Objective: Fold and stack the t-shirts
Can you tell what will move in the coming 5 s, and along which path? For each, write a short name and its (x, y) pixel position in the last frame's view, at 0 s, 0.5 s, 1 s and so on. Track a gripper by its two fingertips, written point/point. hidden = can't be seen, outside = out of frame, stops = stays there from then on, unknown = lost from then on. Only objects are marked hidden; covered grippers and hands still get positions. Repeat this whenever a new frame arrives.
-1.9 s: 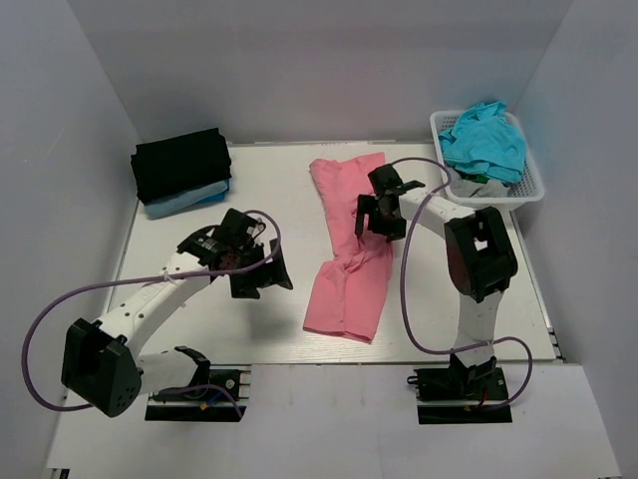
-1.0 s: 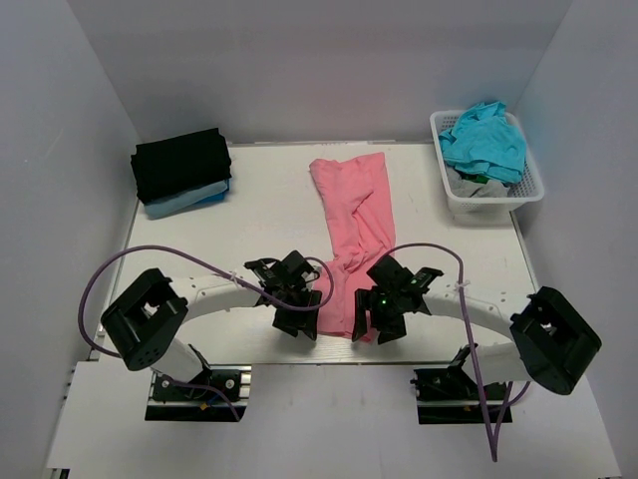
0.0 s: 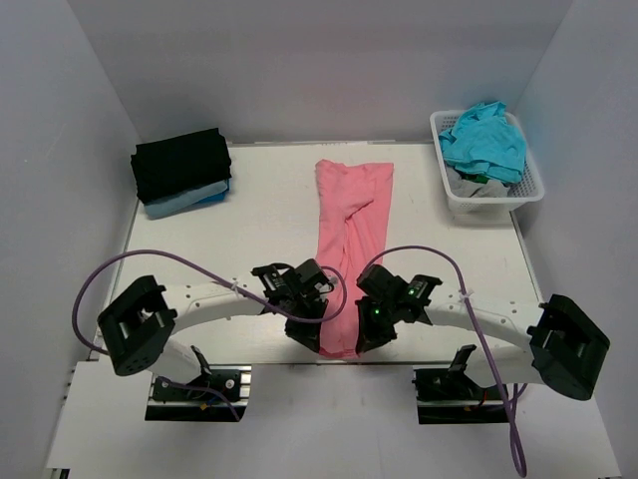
pink t-shirt: (350, 251) (352, 254) (351, 236) (352, 230) (352, 228) (353, 226) (353, 226) (353, 226) (351, 233) (347, 250) (347, 250)
robot's left gripper: (318, 350)/(318, 350) (317, 335)/(317, 335) (322, 262)/(322, 262) (325, 225)/(325, 225) (326, 225)/(326, 225) (302, 188)/(330, 182) (298, 266)/(325, 263) (316, 278)/(321, 277) (315, 288)/(315, 288) (312, 278)/(312, 278) (314, 222)/(314, 222)
robot's right gripper: (358, 349)/(358, 349) (370, 345)/(370, 345) (373, 283)/(373, 283) (375, 241)/(375, 241) (373, 234)/(373, 234) (366, 189)/(392, 201) (368, 272)/(394, 283) (371, 278)/(380, 283) (376, 286)/(376, 286) (376, 289)/(376, 289) (376, 237)/(376, 237)

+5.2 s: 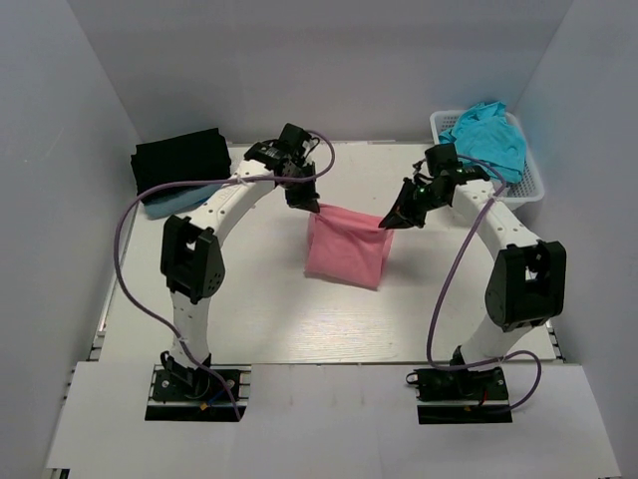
pink t-shirt: (348, 245) (352, 240) (353, 241) (353, 241) (353, 241) (355, 245) (349, 236) (308, 192) (247, 160) (214, 135) (195, 132)
robot's left gripper: (317, 210)/(317, 210) (324, 204)/(324, 204) (305, 202)/(331, 201) (312, 224)/(337, 226) (319, 224)/(341, 228) (334, 235)/(334, 235) (333, 219)/(333, 219) (307, 175)/(307, 175) (245, 140)/(245, 140) (203, 118)/(203, 118) (176, 113)/(176, 113)
robot's right gripper: (381, 226)/(381, 226) (384, 217)/(384, 217) (377, 190)/(398, 206) (383, 218)/(406, 234) (383, 222)/(406, 238) (390, 216)/(413, 232) (400, 215)/(422, 232) (402, 217)/(422, 234) (402, 214)/(422, 233) (407, 214)/(428, 235) (410, 212)/(431, 233)

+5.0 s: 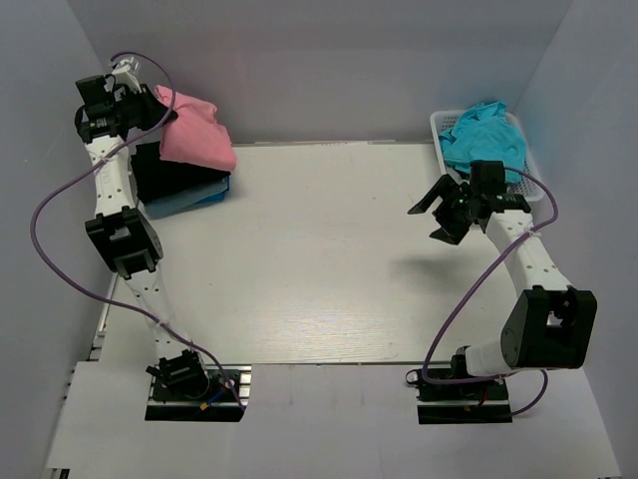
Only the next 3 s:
pink t-shirt: (194, 132) (191, 141) (187, 151) stops
robot's left gripper: (175, 114)/(176, 114) (165, 140)/(165, 140) (158, 140)/(158, 139) (143, 145)/(163, 138) (132, 157)/(155, 144) (155, 126)/(182, 117) (227, 181)/(257, 172)
robot's right gripper: (411, 212)/(431, 233) (414, 202)/(434, 224) (413, 203)/(434, 225) (412, 205)/(432, 227) (410, 205)/(431, 227) (408, 213)/(429, 233) (409, 227)/(431, 244)

